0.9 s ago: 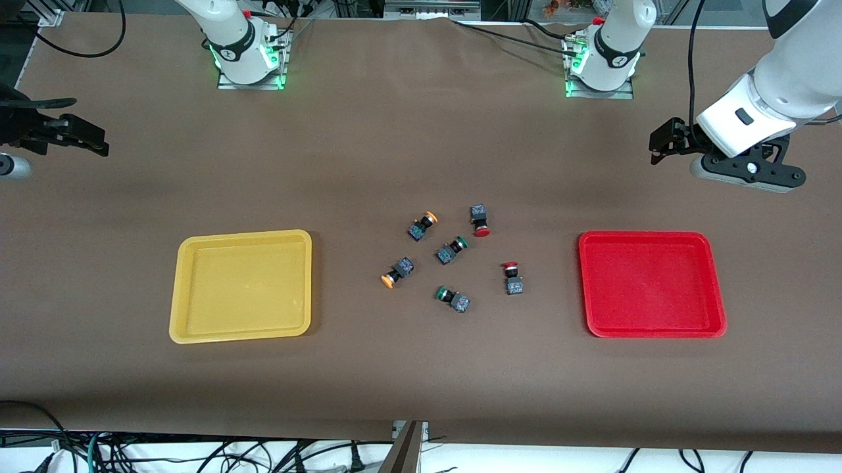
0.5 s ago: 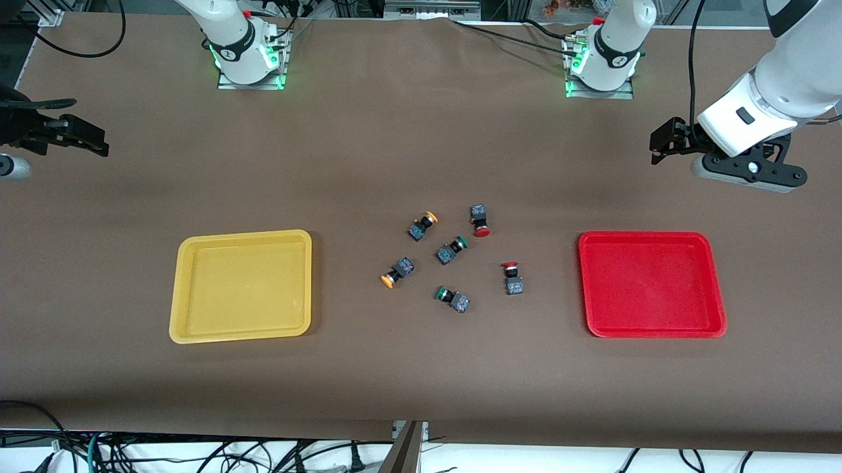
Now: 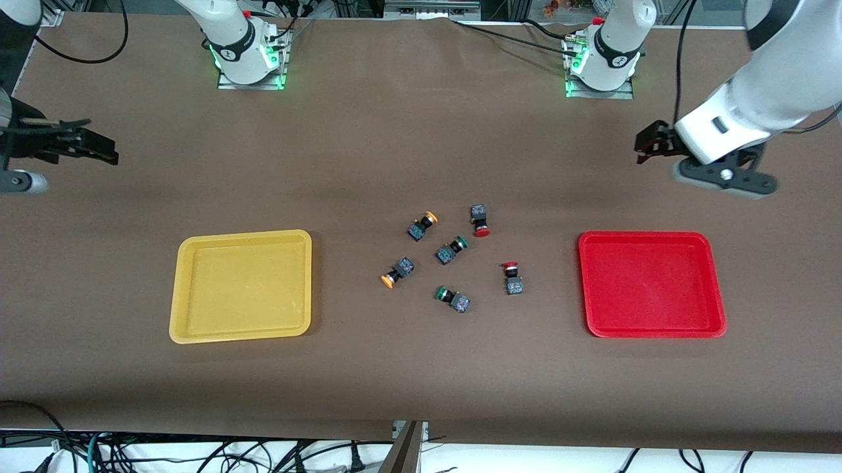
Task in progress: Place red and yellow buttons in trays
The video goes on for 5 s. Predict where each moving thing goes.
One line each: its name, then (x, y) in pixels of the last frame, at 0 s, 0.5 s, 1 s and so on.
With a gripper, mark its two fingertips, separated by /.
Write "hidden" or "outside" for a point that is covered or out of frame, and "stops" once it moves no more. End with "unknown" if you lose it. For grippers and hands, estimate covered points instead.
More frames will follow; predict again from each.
yellow push button: (422, 226) (422, 226) (422, 226) (422, 226) (422, 226) (416, 229) (374, 244) (253, 271) (217, 276) stops
robot's left gripper: (639, 159)/(690, 171) (547, 212)/(587, 227) (517, 267)/(553, 281) (496, 273)/(528, 288) (493, 274)/(525, 289) (507, 282)/(521, 289) (543, 284)/(559, 292) (617, 276)/(630, 286) (604, 269)/(625, 286) (550, 234)/(581, 257) (467, 206)/(501, 218)
robot's right gripper: (62, 159)/(116, 160) (143, 203)/(187, 199) (258, 228)/(298, 235) (363, 227)/(393, 245) (401, 222)/(428, 240) (411, 226)/(423, 234) (365, 243)/(380, 249) (244, 277)/(260, 280) (211, 280)/(226, 281) (212, 278)/(239, 277) (293, 255)/(327, 268)

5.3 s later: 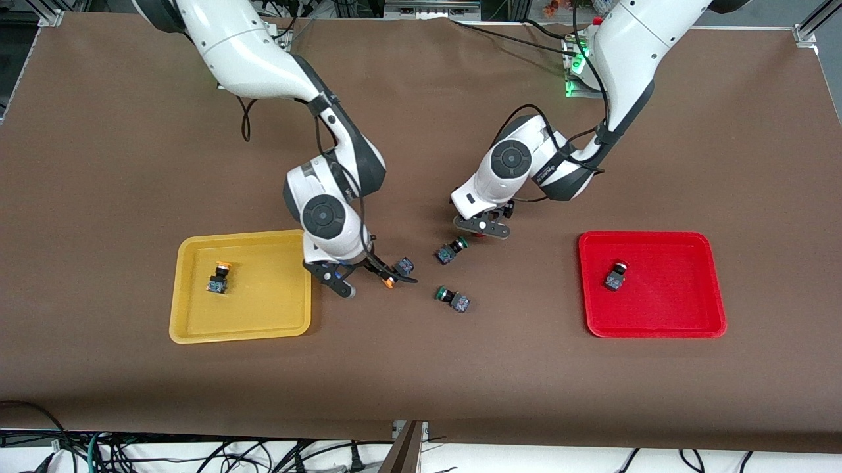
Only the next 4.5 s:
yellow push button: (397, 272) (397, 272) (397, 272) (352, 272) (306, 272) (262, 272) stops
red push button: (479, 219) (479, 219) (481, 222) hidden hidden hidden hidden (658, 293) stops
robot's left gripper: (461, 206)/(493, 214) (468, 210)/(500, 216) (476, 214)/(492, 217) (510, 223)/(526, 226) (598, 243)/(614, 250) (647, 266)/(662, 274) (665, 281)/(680, 291) (653, 276)/(685, 299) (642, 239)/(681, 262) (705, 166)/(761, 184)
robot's right gripper: (353, 252)/(381, 273) (378, 256)/(403, 277) (387, 261)/(406, 277) (370, 264)/(383, 271) (269, 271)/(285, 273) (255, 269)/(270, 269) (217, 260)/(254, 261) (150, 227)/(192, 226) (102, 179)/(151, 178) (67, 125)/(123, 122)

